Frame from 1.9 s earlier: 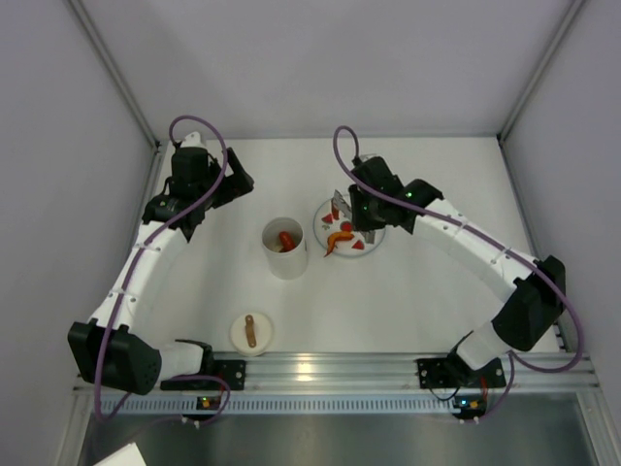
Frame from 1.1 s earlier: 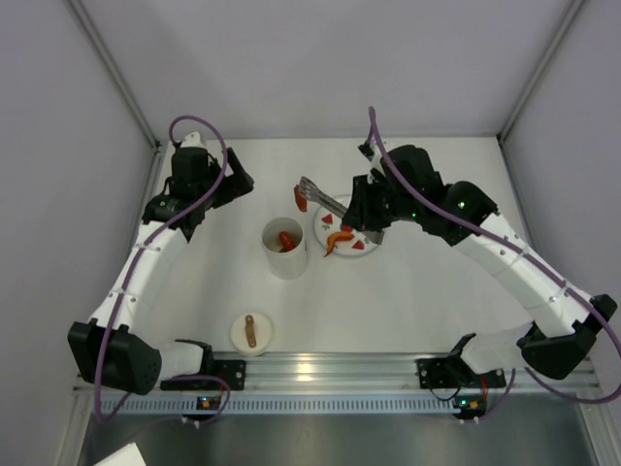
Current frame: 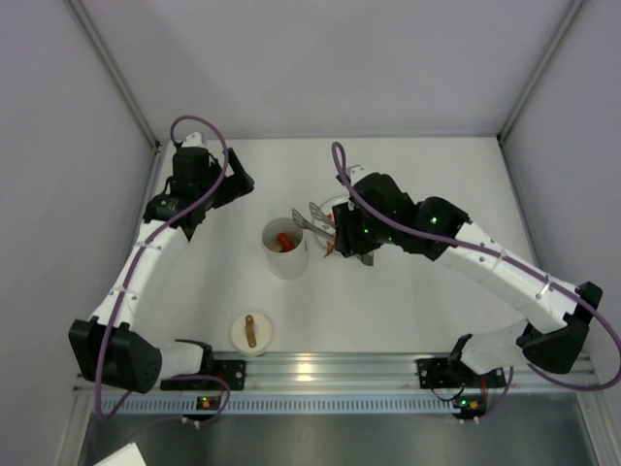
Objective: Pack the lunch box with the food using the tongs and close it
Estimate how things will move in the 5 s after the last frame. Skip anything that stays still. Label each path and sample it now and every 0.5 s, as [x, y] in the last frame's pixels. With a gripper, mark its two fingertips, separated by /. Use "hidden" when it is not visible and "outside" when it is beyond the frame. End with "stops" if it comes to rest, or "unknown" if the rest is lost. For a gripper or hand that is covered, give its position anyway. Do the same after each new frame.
metal tongs: [336, 235] [365, 243] [365, 252] [361, 246] [360, 243] [353, 233] [340, 217] [315, 230] [317, 242] [317, 239] [336, 206]
orange shrimp: [337, 240] [337, 240] [338, 239] [340, 236] [341, 233] [331, 221] [312, 204] [286, 223] [289, 233] [294, 238] [294, 240]
right gripper: [339, 249]/[349, 235] [365, 255]/[377, 245] [363, 260]/[374, 251] [361, 254]/[371, 246] [360, 250]/[369, 244] [354, 241]/[362, 235] [344, 227]/[351, 219] [321, 241]/[327, 231] [322, 252]/[328, 242] [321, 252]/[331, 237] [338, 223]/[351, 208]

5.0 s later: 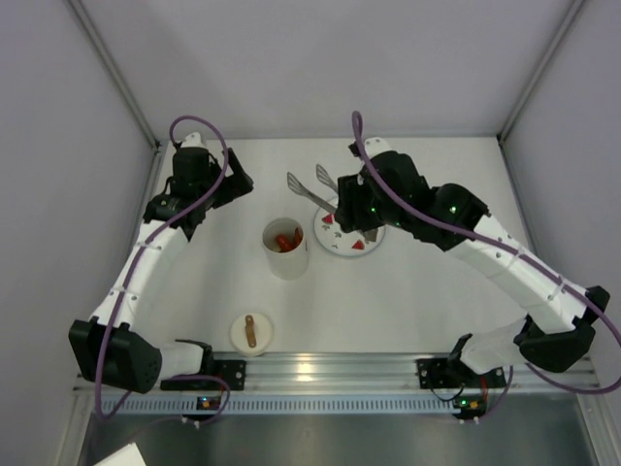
metal tongs: [338, 204] [409, 209] [423, 219] [418, 233] stops
round white lid with brown strap: [251, 333] [251, 333] [251, 333] [251, 333] [251, 333] [251, 333] [251, 333] [251, 333] [251, 332] [253, 325] [261, 303]
left gripper: [231, 149]/[253, 183] [231, 149]/[253, 183] [231, 149]/[253, 183] [230, 149]/[252, 183] [230, 149]/[252, 184] [227, 148]/[249, 184] [218, 146]/[244, 184] stops
right gripper: [340, 220]/[352, 206] [402, 220]/[421, 214] [410, 228]/[434, 229] [402, 239]/[432, 245] [394, 229]/[423, 234] [289, 301]/[277, 273] [256, 328]/[239, 309] [242, 340]/[258, 329] [243, 340]/[256, 331] [250, 332]/[259, 322] [260, 311]/[269, 302]

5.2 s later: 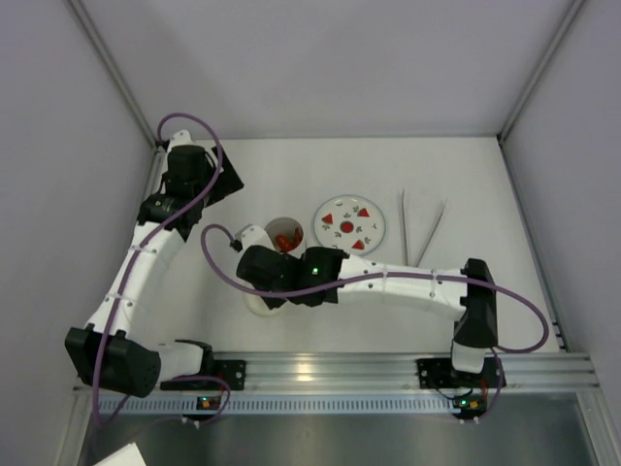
round white lid with brown strap: [264, 295] [277, 250] [281, 234] [281, 234] [281, 234] [281, 232] [282, 232] [283, 232] [283, 232] [286, 231] [291, 230]
right gripper: [264, 304]/[273, 295] [277, 258]/[286, 252] [279, 241]/[289, 237] [279, 239]/[289, 235] [279, 237]/[288, 233] [278, 235]/[288, 232] [278, 234]/[290, 232] [278, 233]/[292, 231] [278, 232]/[293, 231] [282, 231]/[296, 230] [286, 230]/[300, 230]

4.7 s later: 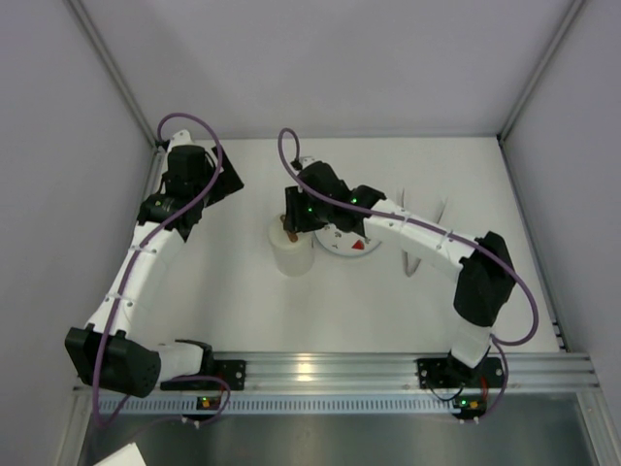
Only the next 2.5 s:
right gripper: [285, 230]/[299, 230] [288, 229]/[302, 229] [293, 227]/[307, 227] [296, 225]/[309, 226] [303, 223]/[318, 224] [353, 201]/[377, 207]

